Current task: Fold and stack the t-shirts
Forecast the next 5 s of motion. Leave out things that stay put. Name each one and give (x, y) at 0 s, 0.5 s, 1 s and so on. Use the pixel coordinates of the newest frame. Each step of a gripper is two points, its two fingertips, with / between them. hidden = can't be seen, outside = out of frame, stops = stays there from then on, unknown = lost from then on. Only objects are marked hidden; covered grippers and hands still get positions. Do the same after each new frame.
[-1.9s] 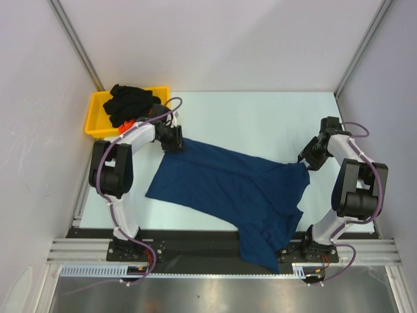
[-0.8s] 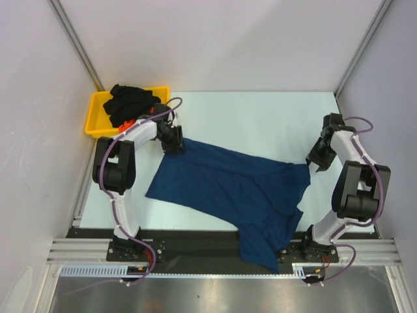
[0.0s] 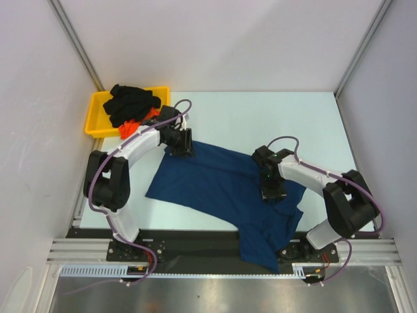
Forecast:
robot's right gripper: (269, 203)/(275, 202) (273, 202)/(279, 202) (284, 193)/(284, 193) (292, 160)/(298, 161) (283, 179)/(291, 182) (282, 178)/(289, 183) (281, 176)/(283, 179) (281, 181)/(281, 181) (272, 196)/(272, 196) (268, 203)/(268, 203) (269, 187)/(276, 192)

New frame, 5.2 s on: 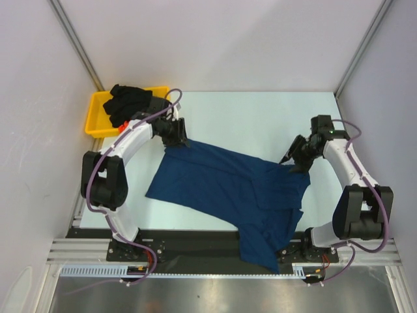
navy blue t-shirt: (237, 192) (237, 192) (237, 192) (238, 192) (238, 192) (238, 192) (238, 192) (238, 190) (252, 172) stops
robot's left gripper: (181, 147)/(189, 146) (182, 142)/(190, 141) (182, 148)/(190, 147) (182, 150)/(190, 149) (181, 150)/(189, 149) (176, 149)/(184, 148) (174, 150)/(183, 148) (174, 149)/(183, 147) (172, 154)/(181, 152) (175, 160)/(184, 158) (180, 158)/(189, 156)
robot's right gripper: (280, 163)/(289, 171) (300, 161)/(310, 168) (302, 163)/(308, 167) (307, 170)/(307, 170) (309, 167)/(314, 170) (304, 171)/(313, 176) (304, 174)/(311, 178) (308, 172)/(308, 172) (301, 131)/(301, 131) (315, 121)/(327, 127) (284, 158)/(292, 161)

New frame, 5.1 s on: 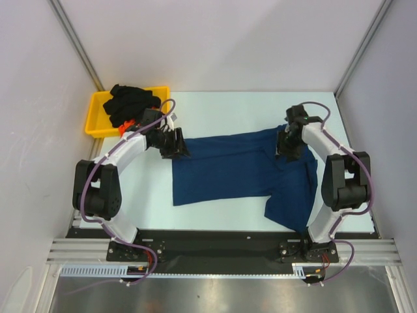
robot's right gripper: (277, 160)/(287, 162) (276, 167)/(285, 166) (280, 168)/(284, 167) (280, 168)/(284, 168) (279, 168)/(284, 168) (282, 169)/(282, 169) (279, 168)/(286, 168) (280, 169)/(285, 169) (281, 170)/(282, 170) (284, 169)/(284, 169) (276, 173)/(278, 173)

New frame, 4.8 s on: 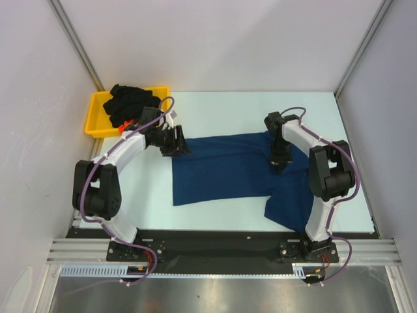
robot's left gripper: (181, 155)/(190, 153) (182, 156)/(191, 153) (183, 154)/(192, 152) (184, 150)/(193, 148) (183, 149)/(192, 146) (183, 145)/(192, 142) (182, 142)/(190, 139) (182, 147)/(190, 143) (182, 148)/(189, 144) (181, 147)/(189, 143) (179, 145)/(190, 140)
robot's right gripper: (281, 172)/(281, 172) (291, 156)/(298, 160) (308, 160)/(314, 164) (306, 164)/(312, 168) (312, 169)/(312, 169) (310, 173)/(314, 176) (305, 133)/(314, 141) (300, 122)/(309, 129) (300, 128)/(303, 131) (307, 127)/(307, 127) (309, 124)/(314, 127)

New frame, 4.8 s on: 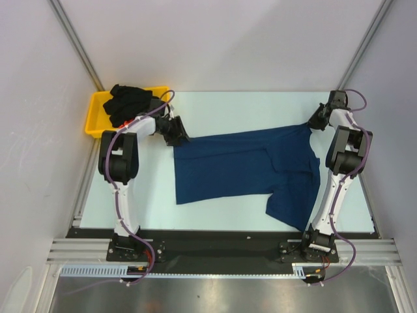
navy blue t-shirt: (256, 168) (256, 168) (256, 168) (256, 168) (256, 168) (256, 168) (256, 168) (255, 166) (254, 158) stops
robot's left gripper: (182, 145)/(189, 141) (167, 137)/(182, 132) (165, 139)/(180, 136) (165, 144)/(179, 141) (163, 145)/(177, 142) (165, 143)/(178, 139) (173, 142)/(182, 140) (179, 137)/(179, 137) (179, 120)/(181, 119) (167, 116)/(183, 114) (164, 146)/(180, 144)
robot's right gripper: (308, 126)/(308, 126) (317, 123)/(332, 132) (299, 123)/(313, 132) (299, 127)/(312, 134) (302, 129)/(311, 133) (301, 130)/(306, 132) (301, 130)/(304, 132) (304, 130)/(305, 131) (305, 124)/(306, 124) (317, 121)/(331, 129) (294, 133)/(308, 140)

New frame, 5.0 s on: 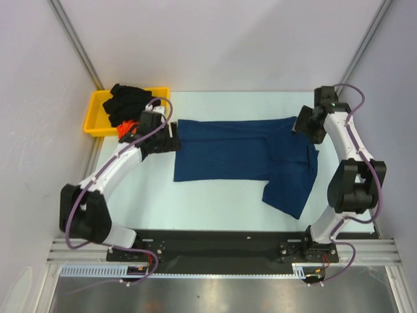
robot's left gripper: (164, 148)/(180, 146) (174, 165)/(187, 163) (182, 164)/(193, 162) (182, 161)/(192, 159) (183, 162)/(191, 160) (174, 164)/(187, 161) (168, 174)/(177, 170) (170, 184)/(175, 179) (172, 182)/(176, 177) (174, 180)/(174, 179) (174, 179)/(174, 179)
robot's right gripper: (294, 135)/(309, 142) (312, 144)/(320, 150) (312, 150)/(322, 157) (315, 153)/(321, 157) (320, 156)/(320, 156) (324, 156)/(340, 165) (317, 162)/(332, 175) (298, 167)/(312, 178) (299, 168)/(313, 179) (301, 169)/(315, 181) (310, 183)/(318, 191)

